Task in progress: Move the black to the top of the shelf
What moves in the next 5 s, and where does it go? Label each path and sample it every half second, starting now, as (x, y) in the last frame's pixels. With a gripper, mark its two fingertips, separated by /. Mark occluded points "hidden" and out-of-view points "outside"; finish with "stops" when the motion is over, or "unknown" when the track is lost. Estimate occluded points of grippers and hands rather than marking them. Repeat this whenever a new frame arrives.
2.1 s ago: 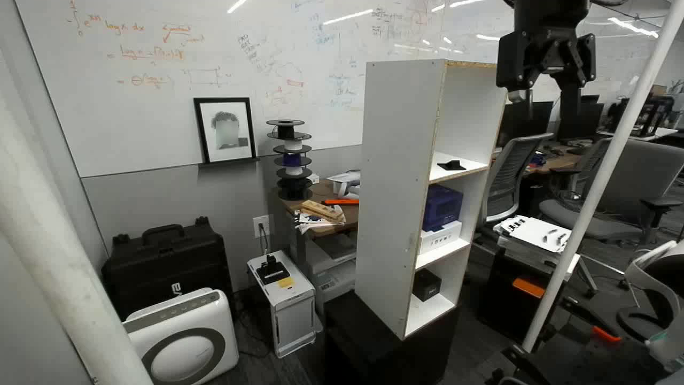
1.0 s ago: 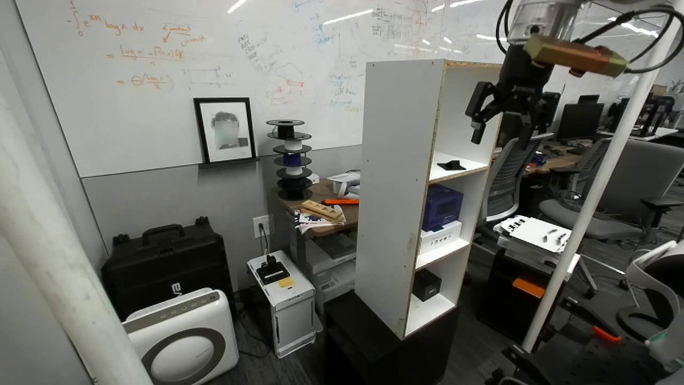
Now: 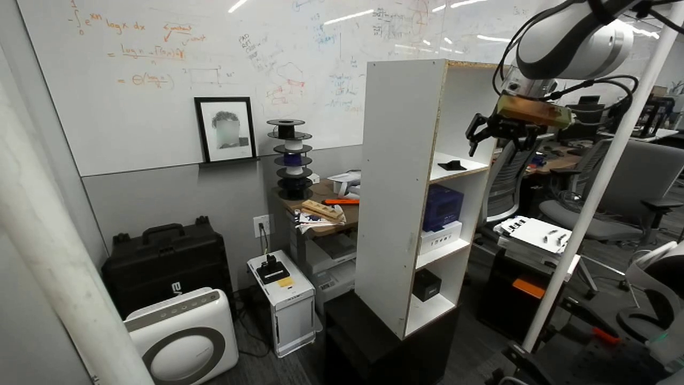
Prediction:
gripper: (506, 163)/(471, 157) (492, 157)/(461, 152) (474, 162)/(444, 157) (472, 167)/(450, 163) (461, 167)/(457, 166) (462, 168)/(458, 167) (466, 167)/(452, 163) (467, 162)/(438, 156) (474, 162)/(445, 165) (478, 152)/(450, 153) (475, 156)/(447, 154)

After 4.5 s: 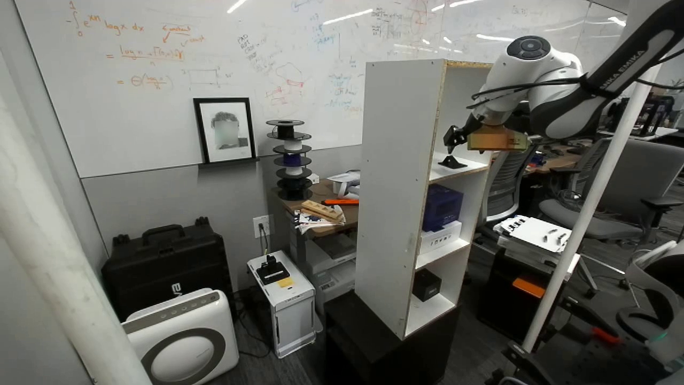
small black plastic piece: (452, 163) (452, 163) (452, 163) (451, 163) (450, 163) (448, 163) (455, 160) (478, 159) hidden hidden hidden
gripper: (478, 152)/(450, 152) (475, 157)/(447, 154) (475, 160)/(448, 157) (469, 158)/(442, 153) (460, 159)/(434, 154) (449, 161)/(436, 158) (456, 159)/(447, 157) (482, 158)/(473, 155) (498, 150)/(489, 144) (505, 110)/(495, 104) (533, 21)/(524, 12)

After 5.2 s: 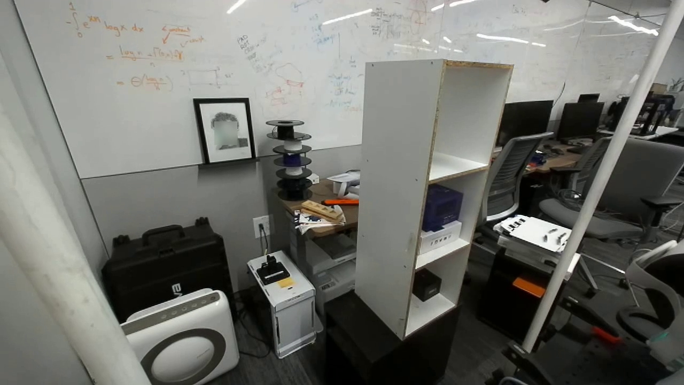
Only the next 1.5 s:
small black plastic piece: hidden (511, 8) (475, 33) (464, 58)
gripper: outside (514, 12)/(505, 5) (481, 37)/(472, 31) (481, 59)/(463, 49)

